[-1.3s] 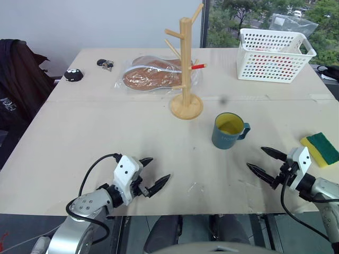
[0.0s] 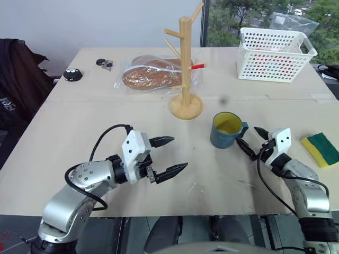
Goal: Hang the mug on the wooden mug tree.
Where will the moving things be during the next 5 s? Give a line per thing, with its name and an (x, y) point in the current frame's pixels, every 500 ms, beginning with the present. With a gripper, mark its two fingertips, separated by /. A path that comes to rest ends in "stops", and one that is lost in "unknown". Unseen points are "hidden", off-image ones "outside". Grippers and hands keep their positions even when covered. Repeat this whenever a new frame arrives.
blue mug with yellow interior: (227, 130) (225, 128) (225, 131) (225, 133) (226, 133) (221, 116) (212, 87) (207, 80) (201, 82) (205, 81) (206, 81)
left gripper: (174, 138)/(188, 163) (177, 141)/(190, 168) (173, 140)/(186, 165) (173, 136)/(187, 160) (174, 131)/(188, 155) (164, 118)/(182, 139) (146, 99)/(171, 113) (141, 91)/(169, 104) (143, 91)/(171, 104) (146, 92)/(174, 105) (147, 93)/(175, 106)
right gripper: (254, 127)/(235, 137) (240, 127)/(236, 130) (239, 127)/(237, 129) (241, 121)/(234, 130) (240, 121)/(236, 128) (231, 100)/(230, 105) (215, 63)/(215, 67) (205, 55)/(205, 59) (201, 44)/(202, 64) (204, 33)/(203, 63) (204, 31)/(204, 64)

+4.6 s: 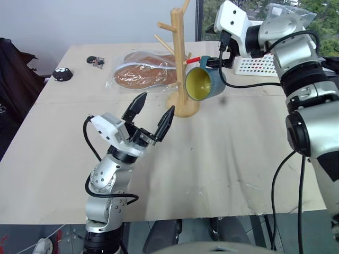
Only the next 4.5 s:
blue mug with yellow interior: (206, 81) (207, 81) (203, 77) (213, 75) (213, 79) (210, 81) (208, 73) (198, 73) (196, 72) (190, 78)
left gripper: (147, 92)/(174, 105) (147, 93)/(175, 106) (148, 95)/(175, 108) (150, 94)/(176, 108) (150, 94)/(177, 108) (150, 96)/(177, 110) stops
right gripper: (205, 31)/(203, 63) (204, 31)/(204, 64) (202, 42)/(206, 60) (205, 47)/(208, 55) (201, 55)/(203, 59) (196, 55)/(198, 61) (196, 47)/(198, 52) (186, 45)/(187, 50) (186, 44)/(187, 49) (181, 48)/(182, 55)

